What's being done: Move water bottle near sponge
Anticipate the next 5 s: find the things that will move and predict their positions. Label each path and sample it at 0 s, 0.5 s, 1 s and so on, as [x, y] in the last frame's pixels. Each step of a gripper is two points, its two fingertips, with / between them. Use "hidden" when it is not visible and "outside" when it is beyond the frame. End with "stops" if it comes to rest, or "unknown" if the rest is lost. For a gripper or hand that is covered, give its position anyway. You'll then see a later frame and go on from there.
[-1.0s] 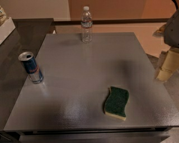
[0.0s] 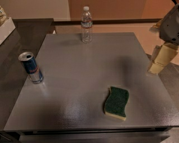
robot gripper with tan fingers: [150, 74]/[151, 30] [138, 62]/[144, 23] [127, 51]/[138, 17] [119, 42]/[131, 11] [108, 36]/[122, 9] [98, 32]/[113, 8] [92, 32]/[106, 10] [87, 32]/[101, 12] [85, 32]/[98, 13] [82, 30]/[94, 12] [81, 28]/[91, 12]

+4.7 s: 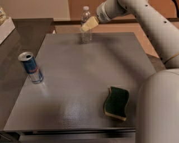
clear plastic water bottle: [87, 26] [87, 26] [87, 26] [88, 24] [93, 25] [99, 29] [105, 38] [111, 50] [114, 57] [116, 62] [116, 63]
robot gripper with tan fingers: [82, 30]/[93, 12] [80, 28]/[90, 13] [80, 24]/[87, 15] [83, 21]/[86, 15] [88, 21]/[91, 15] [94, 25]/[97, 18] [101, 34]/[106, 26] [107, 46]/[113, 37] [110, 53]/[116, 44] [111, 59]/[118, 48] [110, 61]/[117, 50]

